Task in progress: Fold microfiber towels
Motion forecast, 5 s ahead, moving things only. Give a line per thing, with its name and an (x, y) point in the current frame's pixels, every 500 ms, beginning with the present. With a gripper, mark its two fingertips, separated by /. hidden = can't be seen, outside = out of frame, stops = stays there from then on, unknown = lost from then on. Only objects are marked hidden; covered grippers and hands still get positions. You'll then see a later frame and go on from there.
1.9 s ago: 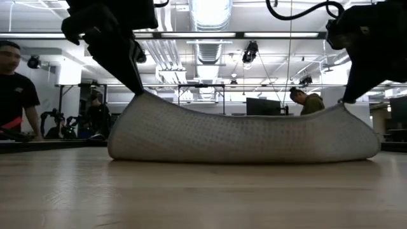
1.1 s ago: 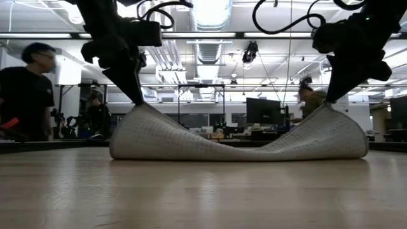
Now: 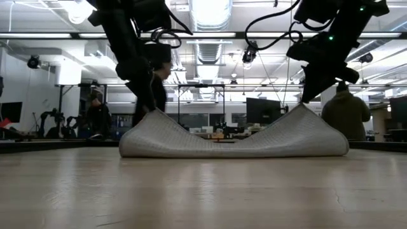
robot's right gripper: (305, 102)/(305, 102) (294, 96)/(294, 96) (295, 99)/(295, 99) (296, 103)/(296, 103) (299, 111)/(299, 111) (298, 110)/(298, 110) (297, 111)/(297, 111) (301, 118)/(301, 118) (305, 132)/(305, 132) (294, 121)/(296, 121) (294, 120)/(299, 123)

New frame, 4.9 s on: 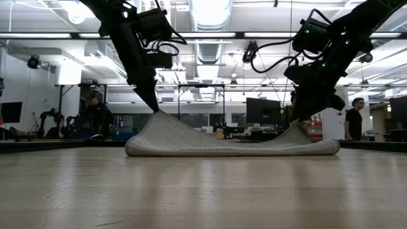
robot's left gripper: (156, 109)/(156, 109) (156, 109)/(156, 109) (156, 109)/(156, 109) (156, 109)/(156, 109) (156, 109)/(156, 109) (156, 109)/(156, 109) (157, 108)/(157, 108) (144, 122)/(144, 123) (148, 124)/(148, 124) stops
robot's right gripper: (293, 120)/(297, 122) (290, 116)/(296, 119) (279, 100)/(284, 104) (276, 97)/(282, 102) stops

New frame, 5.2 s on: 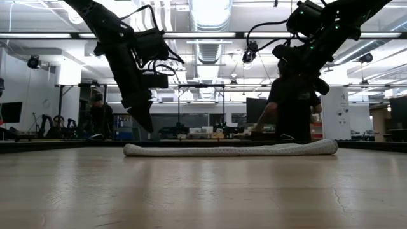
robot's left gripper: (150, 128)/(151, 129) (153, 127)/(153, 128) (141, 131)/(139, 128) (140, 119)/(136, 117) (132, 104)/(126, 105) (126, 111)/(125, 110) (127, 111)/(136, 107) (131, 125)/(143, 121) (134, 143)/(147, 139) (131, 140)/(144, 137) (144, 128)/(150, 121)

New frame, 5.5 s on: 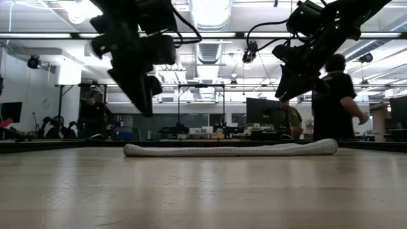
robot's left gripper: (149, 114)/(144, 109) (143, 117)/(135, 116) (147, 114)/(140, 116) (157, 110)/(153, 111) (155, 111)/(154, 111) (156, 112)/(157, 111) (160, 111)/(161, 110) (160, 111)/(161, 110) (160, 111)/(161, 110) (150, 122)/(150, 121) (145, 132)/(142, 133)
robot's right gripper: (276, 98)/(281, 101) (276, 97)/(281, 101) (275, 96)/(280, 100) (285, 96)/(288, 102) (309, 103)/(308, 107) (317, 112)/(313, 114) (317, 120)/(312, 121) (324, 135)/(319, 135) (334, 145)/(329, 146) stops

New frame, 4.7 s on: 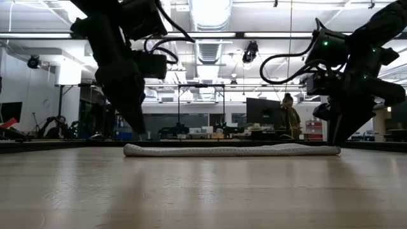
beige microfiber towel: (231, 151) (231, 151) (231, 151) (231, 151) (231, 151) (228, 151) (225, 151) (225, 151) (223, 151) stops
robot's left gripper: (143, 129)/(143, 129) (140, 137)/(136, 138) (131, 147)/(126, 150) (130, 151)/(126, 153) (129, 151)/(126, 153) (128, 151)/(125, 153) (124, 153)/(124, 153) (125, 152)/(124, 152) (130, 147)/(130, 147) (126, 145)/(126, 145) (135, 132)/(135, 132)
robot's right gripper: (335, 145)/(330, 146) (328, 142)/(324, 143) (328, 142)/(323, 143) (332, 141)/(326, 143) (332, 149)/(327, 149) (333, 158)/(328, 158) (317, 156)/(315, 156) (321, 160)/(321, 160) (320, 159)/(320, 159) (315, 142)/(315, 142) (313, 140)/(313, 140)

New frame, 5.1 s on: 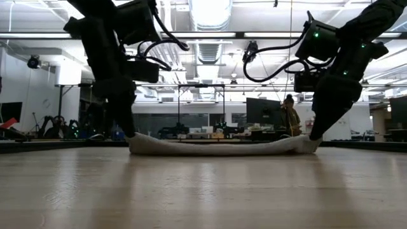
beige microfiber towel: (223, 148) (221, 146) (221, 142) (220, 138) (218, 137) (216, 138) stops
robot's left gripper: (133, 132)/(133, 132) (134, 130)/(134, 130) (139, 125)/(139, 125) (143, 117)/(143, 117) (143, 118)/(143, 118) (142, 120)/(142, 120) (143, 122)/(143, 122) (143, 127)/(143, 127) (143, 127)/(143, 127) (142, 127)/(142, 127) (147, 117)/(147, 117)
robot's right gripper: (313, 140)/(313, 140) (306, 135)/(306, 135) (306, 132)/(306, 132) (297, 125)/(297, 125) (289, 125)/(289, 125) (287, 137)/(287, 137) (282, 131)/(282, 131) (282, 131)/(282, 131) (280, 130)/(280, 130) (272, 119)/(272, 119) (278, 123)/(278, 123)

